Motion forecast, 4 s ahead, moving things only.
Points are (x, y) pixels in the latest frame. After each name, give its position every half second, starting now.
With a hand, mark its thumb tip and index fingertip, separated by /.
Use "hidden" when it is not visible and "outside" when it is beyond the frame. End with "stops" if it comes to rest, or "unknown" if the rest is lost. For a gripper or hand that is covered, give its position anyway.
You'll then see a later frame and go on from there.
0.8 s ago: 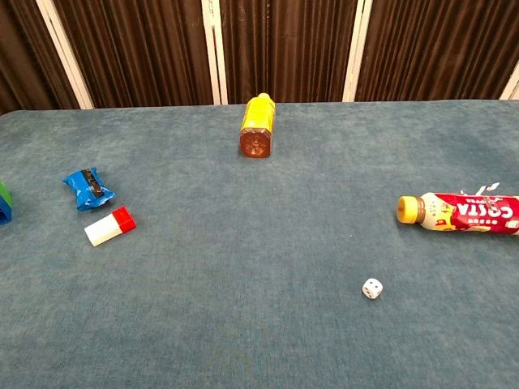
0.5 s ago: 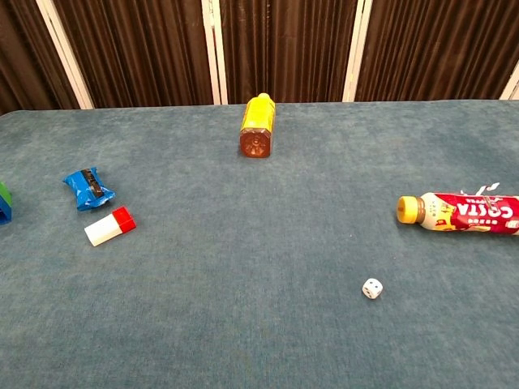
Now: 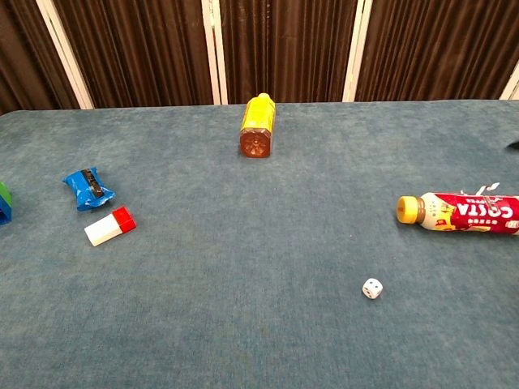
small white die: (372, 289) (372, 289) (372, 289) (372, 289) (372, 289) (376, 286) (386, 284) (391, 284) (391, 284)
white and black robot hand: outside (485, 314)/(398, 264) (474, 319)/(391, 272) (463, 322)/(382, 279) (452, 324)/(371, 282) (453, 323)/(372, 278) (484, 325)/(402, 279) (514, 305)/(431, 253) outside

